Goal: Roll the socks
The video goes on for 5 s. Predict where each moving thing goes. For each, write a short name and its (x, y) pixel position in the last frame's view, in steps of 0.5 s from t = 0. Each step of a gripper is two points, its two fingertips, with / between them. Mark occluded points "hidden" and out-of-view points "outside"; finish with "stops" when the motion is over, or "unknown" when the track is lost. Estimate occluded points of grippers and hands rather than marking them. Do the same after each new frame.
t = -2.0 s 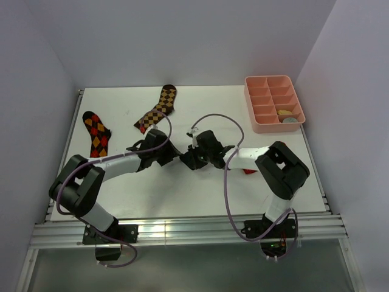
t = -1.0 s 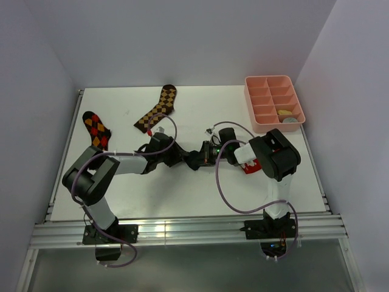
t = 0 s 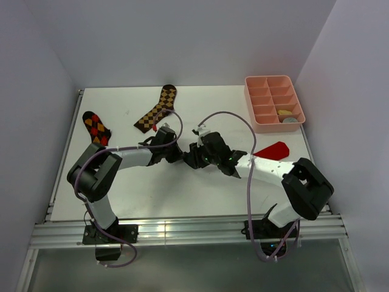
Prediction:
robot's left gripper: (185, 156)/(185, 156) (183, 157)/(183, 157) (182, 157)/(182, 157) (177, 157)/(183, 153) (172, 158)/(181, 153) (175, 160)/(183, 155) (179, 159)/(184, 156) (184, 156)/(184, 156) stops
robot's right gripper: (189, 160)/(195, 158) (185, 168)/(191, 163) (187, 166)/(192, 162) (188, 165)/(188, 165) (186, 165)/(186, 165) (188, 164)/(188, 164) (189, 164)/(189, 164) (190, 161)/(193, 162) (188, 160)/(193, 157) (187, 168)/(191, 163) (189, 163)/(189, 163)

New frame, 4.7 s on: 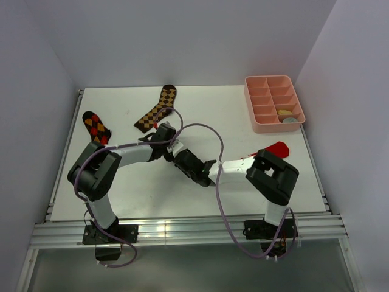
robot's left gripper: (183, 157)/(184, 157) (180, 157)/(184, 155) (174, 157)/(183, 152) (177, 156)/(186, 151) (180, 157)/(187, 152) (181, 157)/(189, 152) (180, 156)/(188, 151) (186, 152)/(186, 152) (185, 151)/(185, 151) (183, 153)/(183, 153) (183, 154)/(183, 154)
robot's right gripper: (187, 166)/(191, 162) (188, 163)/(188, 163) (190, 161)/(190, 161) (192, 161)/(192, 161) (191, 161)/(191, 161) (192, 160)/(192, 160) (192, 159)/(192, 159) (193, 158)/(193, 158) (198, 154)/(203, 153) (192, 153)/(199, 149) (184, 160)/(192, 154)

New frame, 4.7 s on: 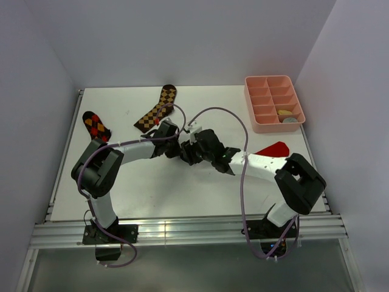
black rolled sock: (188, 156) (186, 158) (184, 159) (184, 159) (189, 156) (199, 153) (199, 153) (195, 155) stops
robot's left gripper: (183, 153)/(183, 153) (183, 154)/(183, 154) (183, 155)/(183, 155) (182, 154)/(182, 154) (175, 154)/(183, 150) (153, 144)/(163, 135) (151, 141)/(161, 133) (180, 159)/(189, 152) (187, 154)/(194, 147) (190, 150)/(190, 150) (190, 150)/(190, 150)
robot's right gripper: (184, 155)/(193, 149) (183, 162)/(192, 155) (182, 161)/(190, 154) (183, 158)/(186, 157) (186, 159)/(188, 158) (199, 155)/(201, 155) (198, 156)/(200, 155) (193, 157)/(195, 157) (193, 157)/(195, 157) (193, 157)/(195, 157) (193, 162)/(201, 158)

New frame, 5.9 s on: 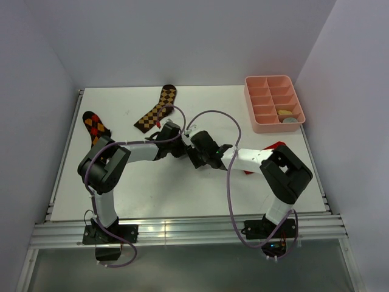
black rolled sock: (193, 155) (192, 155) (192, 155) (193, 155) (213, 133) (250, 114) (263, 111) stops
robot's left gripper: (190, 151)/(190, 151) (190, 151)/(190, 151) (189, 150)/(189, 150) (178, 153)/(187, 146) (137, 133)/(150, 118) (92, 124)/(110, 108) (90, 130)/(110, 116) stops
robot's right gripper: (194, 161)/(203, 154) (192, 161)/(201, 154) (192, 161)/(197, 157) (195, 159)/(195, 158) (215, 141)/(216, 141) (252, 114)/(253, 115) (261, 112)/(262, 113) (263, 112)/(264, 113) (263, 113)/(264, 114) (262, 107)/(266, 114) (260, 108)/(265, 115)

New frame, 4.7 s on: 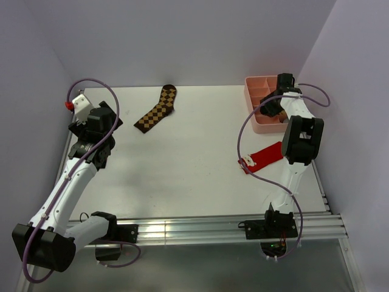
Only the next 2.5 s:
robot's left gripper: (90, 131)/(110, 117) (90, 131)/(110, 117) (91, 131)/(110, 117) (71, 127)/(91, 109) (16, 148)/(35, 125) (9, 162)/(26, 138)
robot's right gripper: (261, 107)/(266, 115) (258, 107)/(264, 115) (258, 98)/(264, 105) (291, 84)/(311, 97) (330, 134)/(357, 146) (330, 144)/(357, 157)

